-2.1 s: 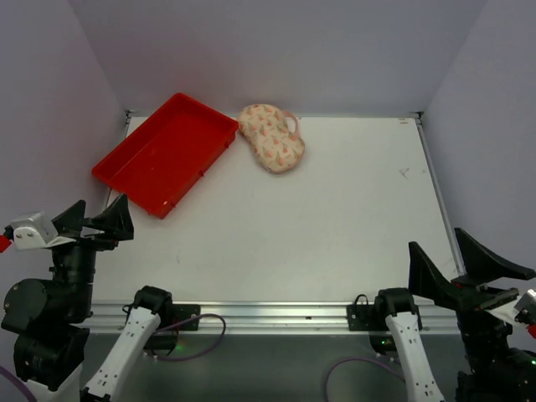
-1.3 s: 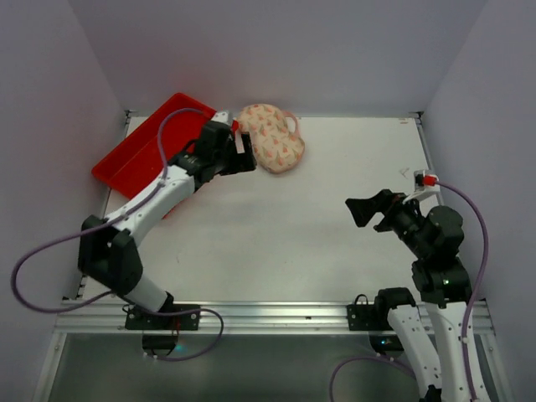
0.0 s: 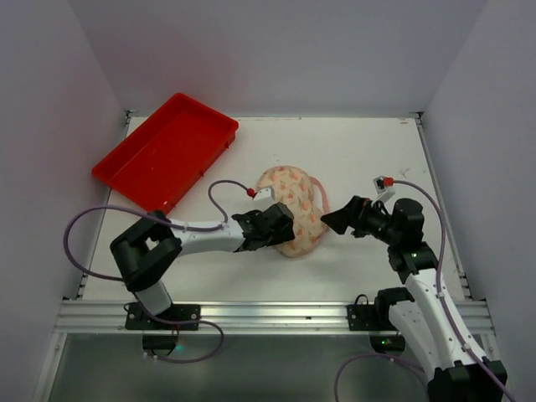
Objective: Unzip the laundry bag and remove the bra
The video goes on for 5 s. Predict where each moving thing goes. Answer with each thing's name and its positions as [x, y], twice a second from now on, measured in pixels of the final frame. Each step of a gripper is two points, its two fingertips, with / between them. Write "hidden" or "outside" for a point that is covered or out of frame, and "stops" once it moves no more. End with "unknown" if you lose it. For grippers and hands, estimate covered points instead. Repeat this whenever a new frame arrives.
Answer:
floral pink laundry bag: [292, 210] [292, 215] [287, 201] [286, 198] [286, 197] [284, 196] [277, 197] [278, 197] [278, 198] [283, 198] [290, 193]
robot's left gripper: [271, 235]/[290, 230] [253, 235]/[276, 229] [273, 235]/[288, 234] [263, 229]/[281, 224] [276, 215]/[279, 214] [279, 215]/[279, 215] [275, 215]/[275, 215] [276, 214]/[276, 214] [276, 215]/[276, 215] [266, 220]/[266, 220] [251, 203]/[272, 195]
robot's right gripper: [322, 217]/[339, 218] [303, 234]/[317, 238] [302, 204]/[317, 210] [307, 204]/[324, 208] [306, 222]/[323, 221] [283, 250]/[297, 245] [279, 244]/[292, 240] [276, 238]/[285, 235] [283, 236]/[283, 236] [301, 242]/[301, 242] [275, 242]/[275, 242]

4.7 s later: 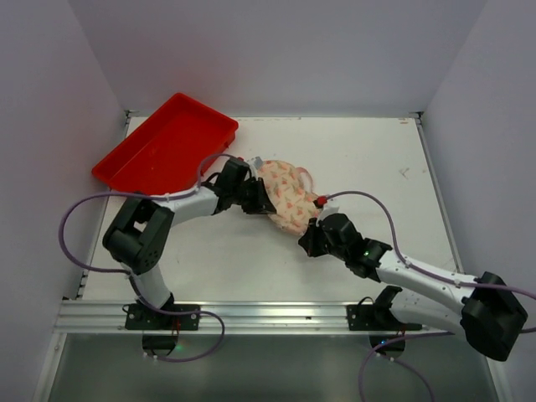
floral pink laundry bag: [288, 197] [291, 192] [295, 194] [301, 203] [300, 209] [296, 213] [292, 210] [282, 199] [276, 195] [279, 197] [289, 197]
robot's left gripper: [272, 211]/[274, 210] [248, 217]/[268, 207] [268, 223]/[268, 223] [260, 211]/[260, 210] [234, 215]/[256, 205] [257, 214]/[263, 210] [253, 208]/[253, 208] [244, 176]/[263, 168] [247, 220]/[266, 209] [260, 217]/[260, 217] [269, 194]/[281, 191]
robot's right gripper: [299, 241]/[299, 241] [266, 238]/[266, 238] [269, 241]/[269, 241] [297, 238]/[297, 238] [262, 227]/[262, 227] [255, 231]/[255, 231] [295, 236]/[295, 236] [293, 240]/[293, 240] [254, 231]/[254, 231] [282, 244]/[282, 244] [303, 243]/[303, 243]

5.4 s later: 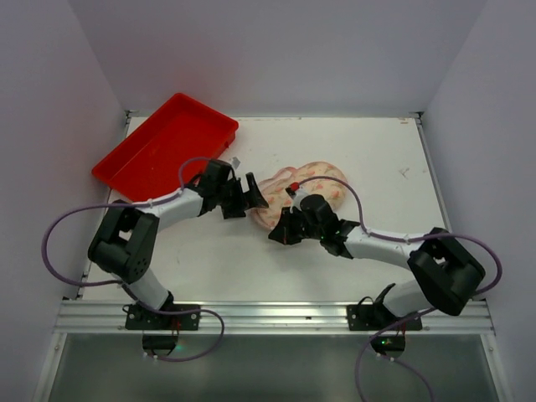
floral pink laundry bag: [300, 195] [302, 202] [287, 216] [287, 226] [284, 228] [272, 224] [272, 224] [272, 224] [281, 224] [297, 227] [300, 229]
robot's left gripper: [246, 214]/[268, 205] [258, 215]/[258, 215] [254, 230]/[254, 230] [250, 258]/[271, 249] [245, 217]/[266, 214] [248, 214]/[266, 213] [250, 214]/[259, 213] [259, 207]/[259, 207] [312, 189]/[317, 189] [330, 195]/[354, 199] [256, 211]/[278, 209]
robot's right gripper: [270, 236]/[270, 236] [262, 237]/[262, 237] [291, 241]/[292, 241] [298, 229]/[322, 230] [291, 216]/[314, 218] [279, 197]/[301, 196] [292, 205]/[312, 202] [301, 212]/[321, 208] [322, 212]/[345, 208] [362, 207]/[385, 207] [336, 213]/[361, 213]

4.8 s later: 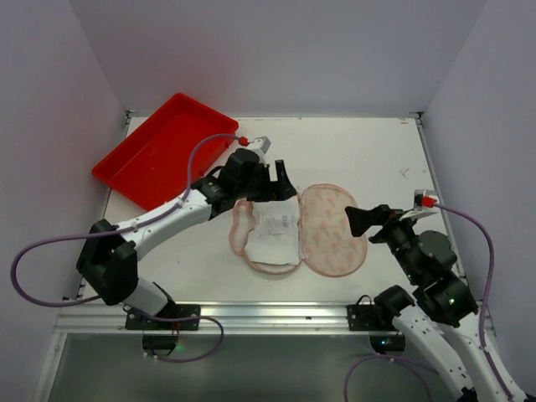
white bra: [275, 226] [275, 226] [276, 226] [277, 226] [273, 192] [226, 143] [189, 144] [172, 157] [168, 158] stops
robot's left gripper: [272, 194]/[296, 193] [254, 220]/[275, 219] [268, 219]/[275, 218] [274, 219]/[274, 219] [277, 172]/[277, 172] [205, 89]/[205, 89] [183, 120]/[183, 120] [144, 145]/[171, 150] [239, 185]/[268, 188] [264, 219]/[286, 221] [278, 227]/[280, 228]
robot's right gripper: [348, 207]/[373, 208] [326, 218]/[349, 216] [324, 220]/[347, 218] [324, 220]/[347, 218] [329, 219]/[351, 216] [330, 217]/[353, 214] [321, 219]/[344, 215] [318, 217]/[341, 212] [322, 219]/[345, 223] [324, 227]/[346, 231] [324, 229]/[346, 233]

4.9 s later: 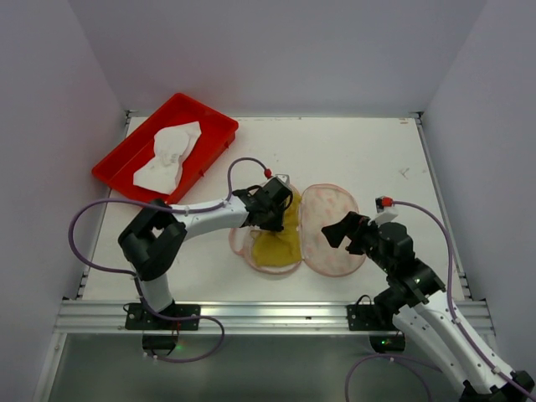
floral pink laundry bag: [300, 229] [300, 229] [300, 229] [300, 229] [300, 229] [300, 229] [280, 236] [274, 238] [274, 238] [274, 238] [280, 234]
mustard yellow bra: [277, 229] [277, 218] [217, 159] [178, 150] [168, 159] stops
robot's left gripper: [277, 227]/[281, 228] [281, 206]/[281, 206] [219, 124]/[219, 124] [171, 126]/[172, 126] [154, 127]/[183, 134] [182, 173]/[210, 174] [182, 186]/[209, 187] stops
robot's right gripper: [324, 228]/[346, 232] [326, 228]/[347, 232] [328, 223]/[350, 225] [318, 222]/[341, 224] [307, 224]/[331, 227] [295, 214]/[320, 218] [255, 236]/[278, 230] [285, 207]/[311, 212] [321, 228]/[343, 239] [327, 234]/[335, 238] [336, 225]/[336, 225]

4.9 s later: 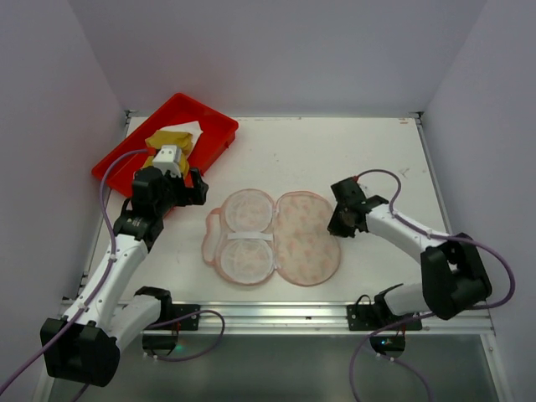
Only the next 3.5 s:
floral pink laundry bag: [273, 237] [320, 215] [315, 220] [318, 219] [341, 209] [375, 205] stops
robot's left gripper: [178, 185]/[207, 186] [178, 185]/[206, 186] [179, 185]/[207, 186] [179, 186]/[207, 187] [157, 178]/[188, 174] [139, 184]/[173, 179] [111, 200]/[147, 193] [93, 228]/[130, 220]
robot's right gripper: [332, 231]/[332, 231] [340, 188]/[340, 188] [291, 209]/[295, 210] [279, 208]/[297, 210] [298, 201]/[317, 213] [351, 161]/[374, 175] [405, 191]/[438, 198] [406, 229]/[439, 230]

